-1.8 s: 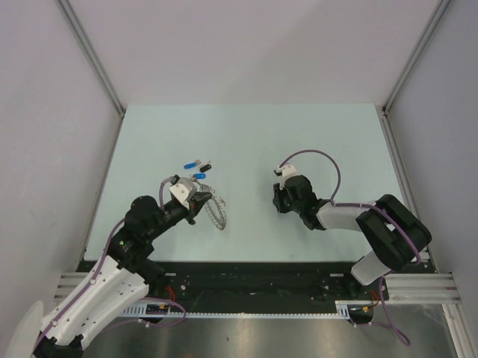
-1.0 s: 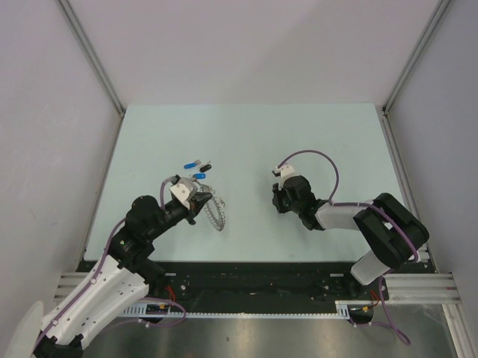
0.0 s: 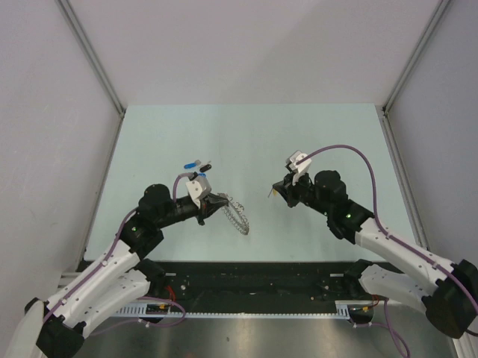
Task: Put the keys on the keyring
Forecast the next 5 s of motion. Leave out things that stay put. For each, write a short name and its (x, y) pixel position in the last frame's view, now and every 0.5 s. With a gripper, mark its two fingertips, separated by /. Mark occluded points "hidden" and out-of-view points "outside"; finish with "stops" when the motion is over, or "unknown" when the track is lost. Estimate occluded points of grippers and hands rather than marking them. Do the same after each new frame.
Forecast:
large metal keyring with loops: (234, 214) (243, 213) (248, 212) (249, 213) (253, 214) (251, 215) stops
yellow-tagged key: (273, 192) (271, 200) (268, 206) (262, 209) (261, 210) stops
robot's left gripper: (228, 200)/(228, 200) (246, 197)/(246, 197) (250, 200)/(250, 200) (251, 200)/(251, 200) (251, 201)/(251, 201) stops
robot's right gripper: (274, 185)/(274, 185) (274, 190)/(274, 190) (268, 201)/(268, 201) (263, 203)/(263, 203) (262, 204)/(262, 204) stops

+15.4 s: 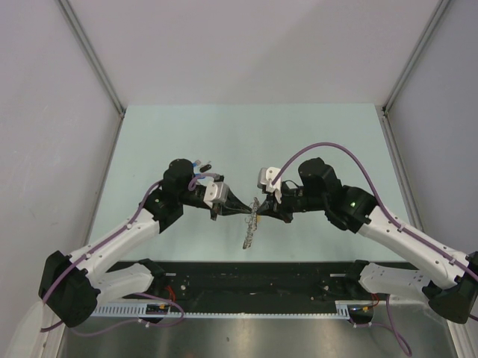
robot's left gripper: (252, 212)/(252, 212) (254, 208)/(254, 208) (253, 203)/(253, 203) (254, 202)/(254, 202) (254, 203)/(254, 203) (254, 204)/(254, 204) (254, 206)/(254, 206) (254, 208)/(254, 208) stops
robot's right gripper: (257, 212)/(257, 212) (258, 209)/(260, 201) (261, 208)/(263, 201) (260, 204)/(261, 200) (260, 203)/(260, 203) (260, 204)/(260, 204) stops

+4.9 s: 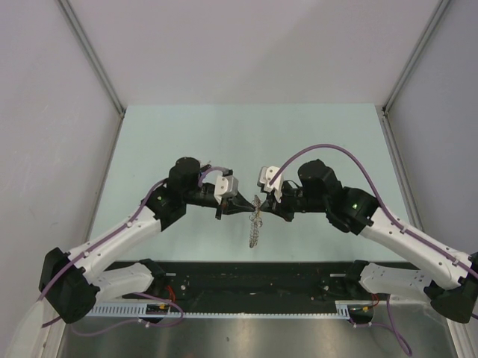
large metal keyring with loops: (255, 222) (255, 217) (255, 214) (252, 215) (246, 224) (250, 227) (251, 228) (251, 231) stops
robot's left gripper: (255, 210)/(255, 210) (255, 204)/(255, 204) (255, 199)/(255, 199) (250, 197)/(250, 197) (243, 193)/(244, 197) (241, 182)/(244, 196) (247, 202)/(245, 215) (252, 210)/(250, 218) (253, 213)/(251, 222) (253, 215)/(251, 224) (253, 219)/(251, 226)
robot's right gripper: (260, 208)/(260, 208) (259, 205)/(259, 205) (259, 203)/(259, 203) (255, 204)/(255, 204) (251, 210)/(251, 210) (255, 216)/(255, 216) stops

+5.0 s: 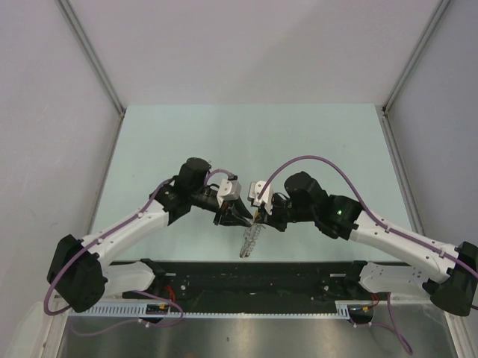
large metal keyring with loops: (252, 233) (251, 235) (250, 235) (251, 233) (251, 229) (250, 224) (250, 223) (253, 229) (257, 222) (261, 214) (265, 205)
yellow-tagged key: (257, 216) (258, 218) (258, 218) (257, 215) (256, 218) (254, 218) (254, 217) (259, 219) (262, 215) (264, 211) (270, 200)
robot's left gripper: (253, 219)/(251, 225) (254, 221)/(252, 227) (253, 223)/(252, 226) (253, 221)/(253, 221) (251, 214)/(251, 214) (249, 206)/(249, 206) (247, 206)/(247, 206) (243, 200)/(245, 208) (238, 192)/(243, 209) (208, 170)/(228, 189) (186, 163)/(211, 174)
robot's right gripper: (255, 219)/(255, 219) (255, 220)/(255, 220) (255, 220)/(255, 220) (257, 219)/(257, 219) (258, 216)/(258, 216) (254, 215)/(254, 215) (254, 212)/(254, 212) (255, 215)/(255, 215) (257, 215)/(257, 215) (262, 204)/(262, 204) (266, 193)/(266, 193)

